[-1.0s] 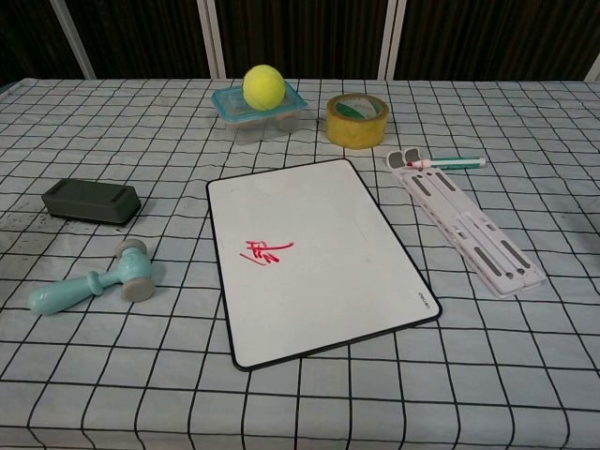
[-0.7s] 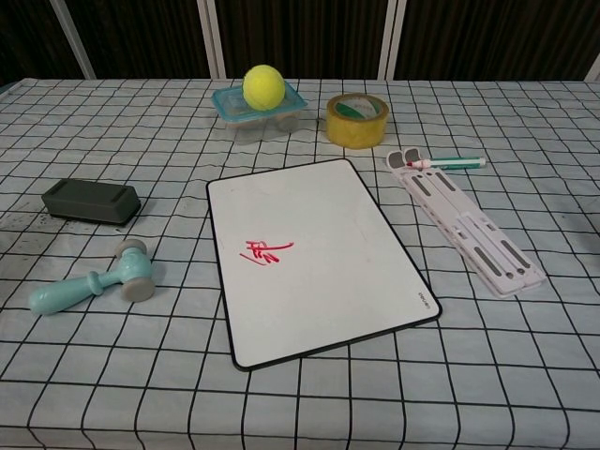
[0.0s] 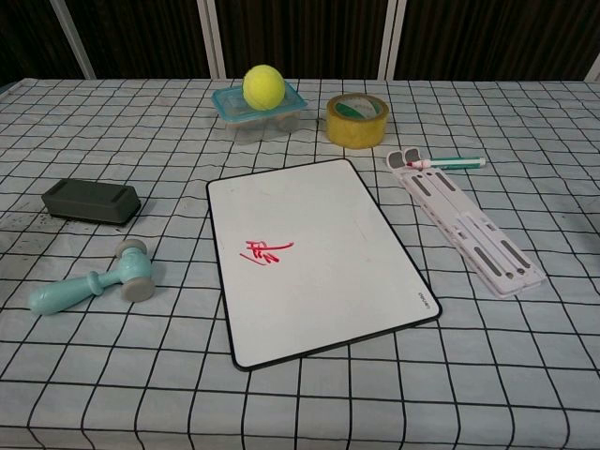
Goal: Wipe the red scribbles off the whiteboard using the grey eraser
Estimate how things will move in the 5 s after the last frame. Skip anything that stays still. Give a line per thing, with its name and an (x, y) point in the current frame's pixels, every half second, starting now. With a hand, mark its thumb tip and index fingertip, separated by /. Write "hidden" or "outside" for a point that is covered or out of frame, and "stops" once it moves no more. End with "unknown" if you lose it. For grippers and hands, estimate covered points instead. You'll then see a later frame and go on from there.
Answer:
dark grey eraser: (91, 202) (91, 202) (91, 202) (91, 202) (91, 202) (91, 202) (92, 201) (106, 190) (157, 165) (227, 207) (264, 223)
five-fingered robot hand: outside outside (0, 161)/(56, 96) (36, 197)/(97, 141) (64, 204)/(108, 167) (74, 215)/(112, 182) (76, 213)/(111, 185) (88, 199)/(124, 173) (132, 177)/(175, 146) (199, 218)/(243, 188) (235, 234)/(278, 205)

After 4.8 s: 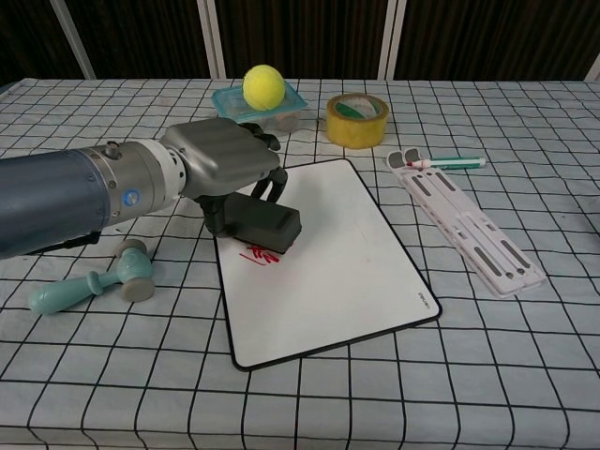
dark grey eraser: (256, 223) (277, 224) (268, 235) (263, 250) (280, 239) (281, 223) (247, 165) (155, 114) (78, 130) (89, 169) (99, 182)
five-fingered robot hand: (226, 233)/(270, 204) (247, 235)/(290, 205) (237, 245)/(282, 215) (230, 259)/(279, 229) (248, 250)/(295, 219) (252, 234)/(296, 203) (219, 179)/(263, 145) (127, 130)/(174, 97) (55, 145)/(97, 113) (72, 185)/(106, 152) (82, 195)/(128, 143)

